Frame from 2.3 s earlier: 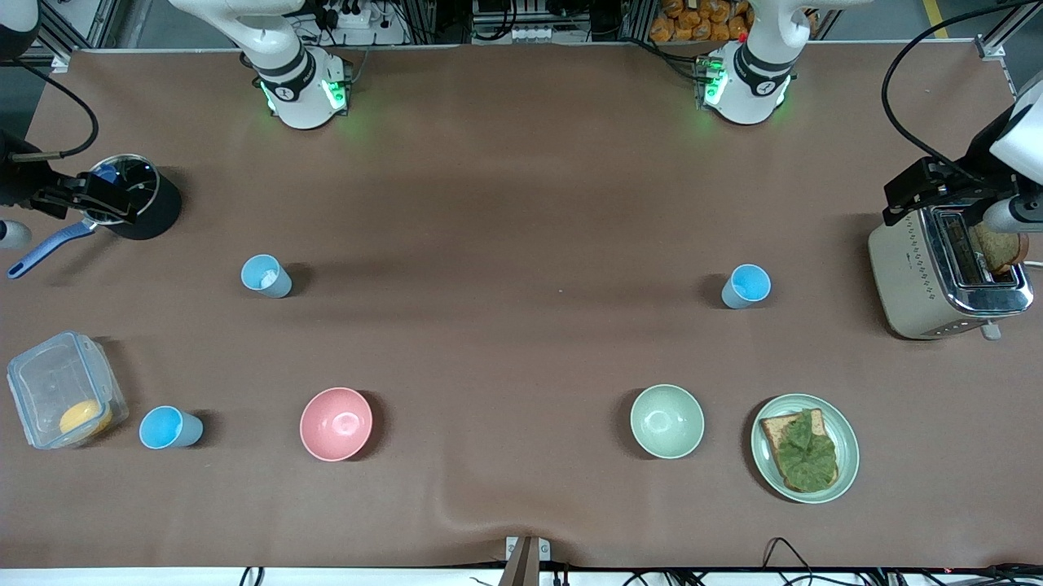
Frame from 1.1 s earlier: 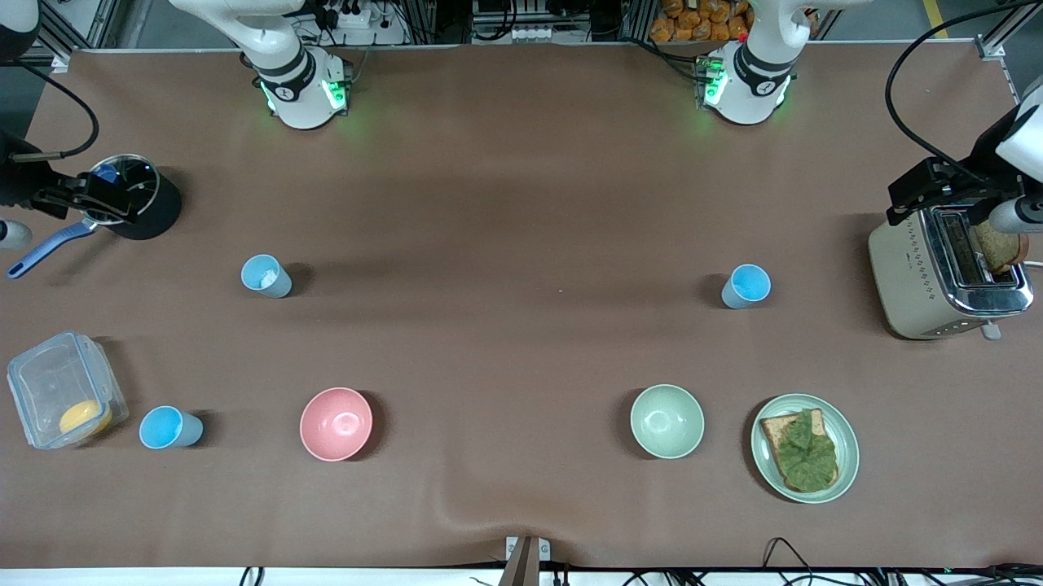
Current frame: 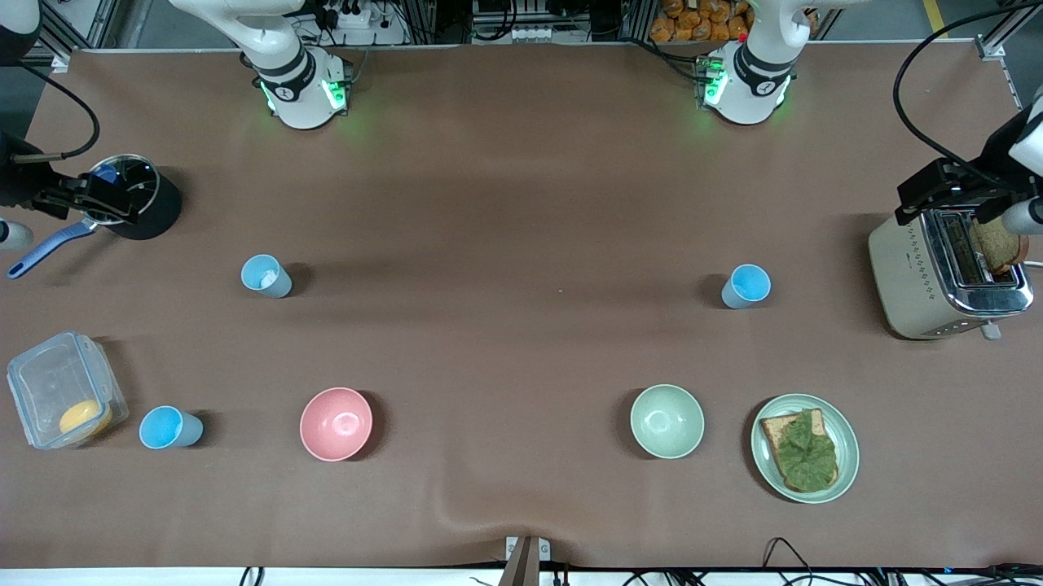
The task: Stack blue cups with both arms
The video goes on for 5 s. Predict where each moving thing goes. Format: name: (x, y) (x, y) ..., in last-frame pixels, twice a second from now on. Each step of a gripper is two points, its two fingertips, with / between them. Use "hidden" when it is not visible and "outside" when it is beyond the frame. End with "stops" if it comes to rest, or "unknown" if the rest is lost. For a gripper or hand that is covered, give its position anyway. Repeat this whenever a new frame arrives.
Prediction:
robot's right gripper: (70, 213)/(134, 217) (78, 214)/(142, 217) (82, 219)/(147, 222) (89, 219)/(152, 221) (88, 217)/(151, 220) (95, 210)/(157, 213) (113, 244)/(174, 246) (147, 296)/(200, 297) (191, 286)/(237, 284) (185, 271)/(229, 266) (191, 276)/(234, 270)

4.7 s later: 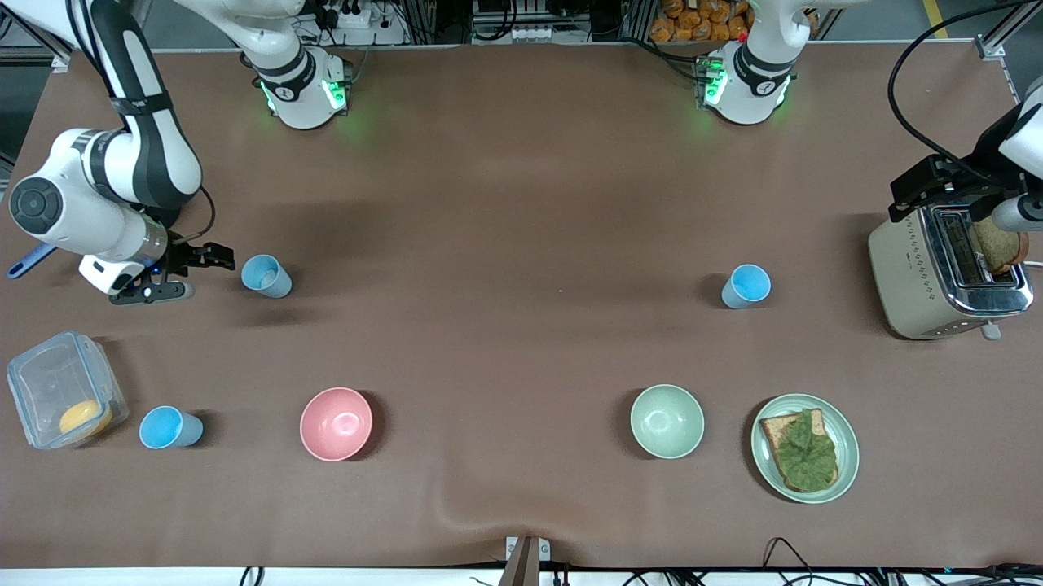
blue cup with white contents: (266, 277) (266, 277) (266, 277) (266, 277) (263, 274) (330, 285) (400, 298) (464, 305) (512, 302) (534, 288) (539, 290)
robot's right gripper: (186, 272)/(230, 266) (197, 278)/(239, 272) (212, 279)/(254, 271) (229, 277)/(257, 272) (243, 275)/(244, 275) (278, 287)/(279, 287) (366, 295)/(367, 295) (452, 306)/(453, 306) (496, 298)/(496, 298) (518, 284)/(519, 284) (515, 287)/(532, 287)

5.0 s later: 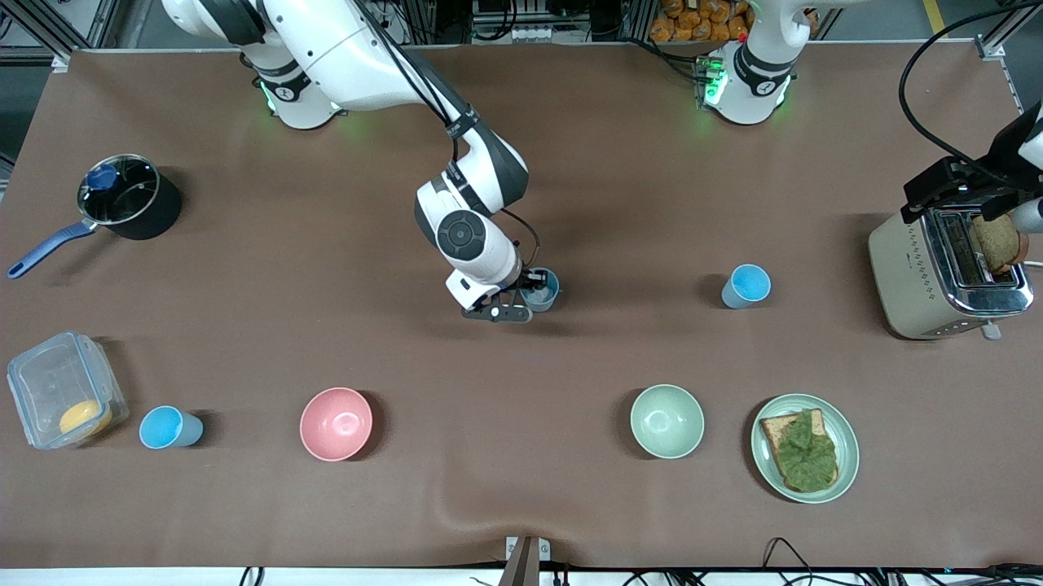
empty blue cup: (746, 286) (746, 286) (746, 286) (746, 286) (746, 286) (746, 286) (746, 286) (746, 286) (746, 286) (744, 291) (682, 284)
robot's left gripper: (908, 217)/(981, 214) (908, 217)/(981, 214) (907, 217)/(980, 214) (875, 244)/(942, 242) (811, 274)/(867, 274) (776, 280)/(827, 282) (723, 285)/(768, 285) (708, 278)/(751, 279) (711, 282)/(739, 283) (729, 287)/(730, 287) (680, 280)/(681, 281)
robot's right gripper: (516, 286)/(531, 287) (495, 288)/(538, 291) (458, 285)/(504, 291) (360, 285)/(410, 290) (266, 289)/(318, 297) (137, 258)/(190, 275) (57, 229)/(116, 242) (56, 223)/(118, 235) (47, 217)/(112, 223) (40, 210)/(107, 214) (39, 199)/(106, 204)

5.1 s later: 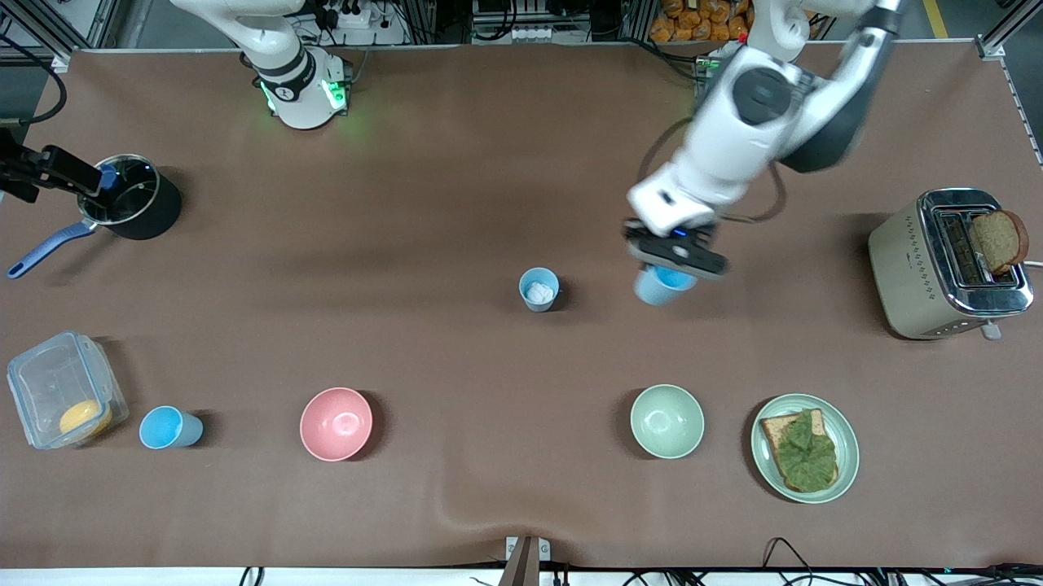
empty blue cup: (663, 282) (560, 255) (543, 266) (535, 274) stops
robot's left gripper: (644, 266)/(645, 267) (538, 242)/(540, 242) (517, 251)/(519, 251) (525, 257)/(527, 258) (528, 262)/(531, 262) (531, 276)/(555, 279) (597, 307)/(648, 306) (816, 253)/(874, 251) (884, 204)/(946, 198) (938, 198)/(1003, 186) (949, 200)/(1016, 189)
robot's right gripper: (39, 197)/(106, 201) (43, 186)/(110, 190) (49, 183)/(115, 187) (54, 184)/(120, 187) stops

